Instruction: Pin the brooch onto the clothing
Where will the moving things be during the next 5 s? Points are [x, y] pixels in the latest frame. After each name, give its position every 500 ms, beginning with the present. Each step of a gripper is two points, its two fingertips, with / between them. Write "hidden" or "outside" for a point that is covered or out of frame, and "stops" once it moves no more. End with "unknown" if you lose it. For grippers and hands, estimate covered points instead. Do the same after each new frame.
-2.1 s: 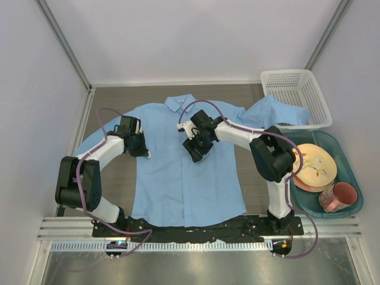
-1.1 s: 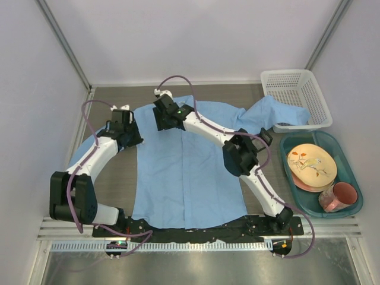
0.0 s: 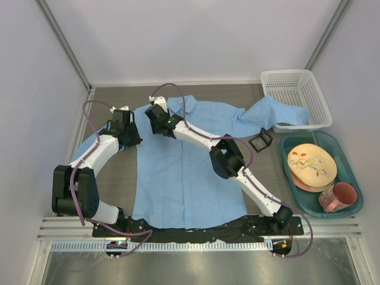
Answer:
small round brooch: [140, 141] [141, 141] [145, 136] [145, 132] [136, 132] [132, 132] stops
robot's left gripper: [139, 141]/[139, 141] [139, 141]/[139, 141] [146, 135]/[146, 135] [145, 131]/[145, 131] [133, 129]/[133, 129] [131, 132]/[131, 132] stops
robot's right gripper: [157, 128]/[165, 126] [162, 128]/[162, 128] [162, 122]/[162, 122] [156, 118]/[165, 116] [155, 127]/[164, 125] [155, 127]/[165, 125] [161, 127]/[164, 127] [162, 127]/[162, 127] [150, 127]/[162, 125] [151, 131]/[163, 128] [158, 130]/[161, 130]

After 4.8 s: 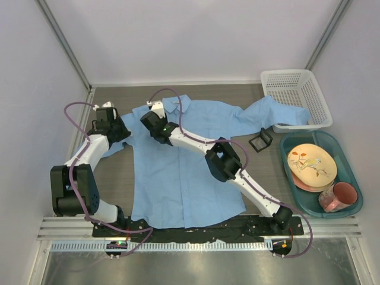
small round brooch: [130, 134] [133, 134] [141, 133] [149, 133] [152, 134] [153, 134] stops
robot's left gripper: [129, 133]/[129, 133] [131, 133]/[131, 133] [140, 135]/[140, 135] [151, 136]/[151, 136] [151, 134]/[151, 134] [153, 135]/[153, 135] stops

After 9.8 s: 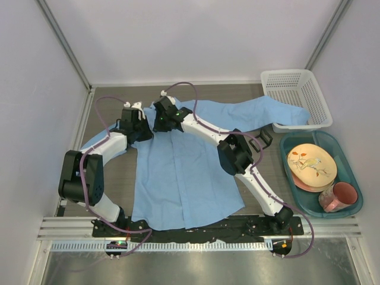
small round brooch: [152, 135] [153, 134] [153, 133] [154, 131] [155, 128] [157, 127] [160, 128] [166, 126] [169, 127] stops
robot's left gripper: [153, 135]/[153, 135] [153, 133]/[153, 133] [154, 132]/[154, 132] [155, 132]/[155, 132] [153, 131]/[153, 131] [157, 130]/[157, 130] [158, 132]/[158, 132] [165, 129]/[165, 129] [167, 128]/[167, 128] stops
robot's right gripper: [154, 131]/[154, 131] [153, 130]/[157, 130] [154, 123]/[165, 123] [170, 130]/[177, 130] [175, 137]/[181, 136] [176, 138]/[183, 135] [185, 125]/[194, 112] [180, 128]/[181, 118] [176, 125]/[175, 116] [174, 130]/[173, 121] [174, 133]/[173, 126]

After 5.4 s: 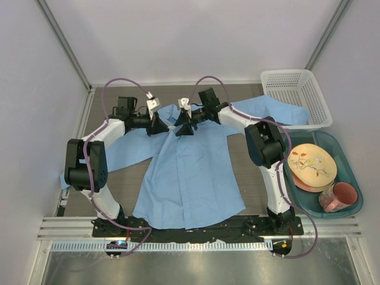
small round brooch: [171, 128] [172, 129] [172, 129] [172, 129] [172, 129] [172, 128] [172, 128] [170, 126] [169, 125] [170, 125] [163, 123]
robot's left gripper: [169, 130]/[170, 130] [170, 130]/[171, 130] [171, 130]/[171, 130] [171, 130]/[171, 131] [172, 131]/[172, 131] [172, 130]/[172, 130] [171, 130]/[171, 130] [169, 128]/[170, 128] [169, 127]/[169, 127] [168, 127]/[168, 127] [161, 126]/[161, 126]
robot's right gripper: [176, 135]/[175, 126] [175, 131]/[173, 123] [175, 131]/[173, 123] [174, 133]/[172, 125] [173, 132]/[171, 127] [173, 130]/[172, 128] [173, 129]/[173, 128] [172, 126]/[172, 126] [172, 126]/[172, 124] [174, 126]/[173, 121] [184, 121]/[186, 111]

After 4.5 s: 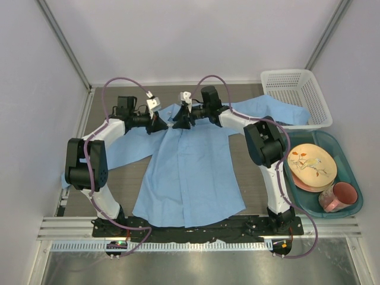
small round brooch: [170, 125] [162, 123] [169, 129] [169, 129] [163, 128] [160, 129] stops
robot's left gripper: [168, 127]/[169, 127] [161, 125]/[161, 125] [169, 130]/[171, 131] [144, 124]/[147, 124] [147, 131]/[148, 131] [129, 132]/[129, 132] [146, 121]/[146, 121] [148, 126]/[148, 126] [142, 122]/[142, 122] [142, 126]/[147, 126] [149, 138]/[150, 138]
robot's right gripper: [174, 126]/[174, 120] [184, 121]/[187, 111] [197, 123]/[202, 115] [199, 118]/[203, 113] [206, 118]/[207, 117] [214, 116]/[216, 115] [193, 126]/[197, 120] [187, 138]/[189, 134] [195, 140]/[196, 136] [192, 135]/[195, 129] [194, 132]/[197, 127]

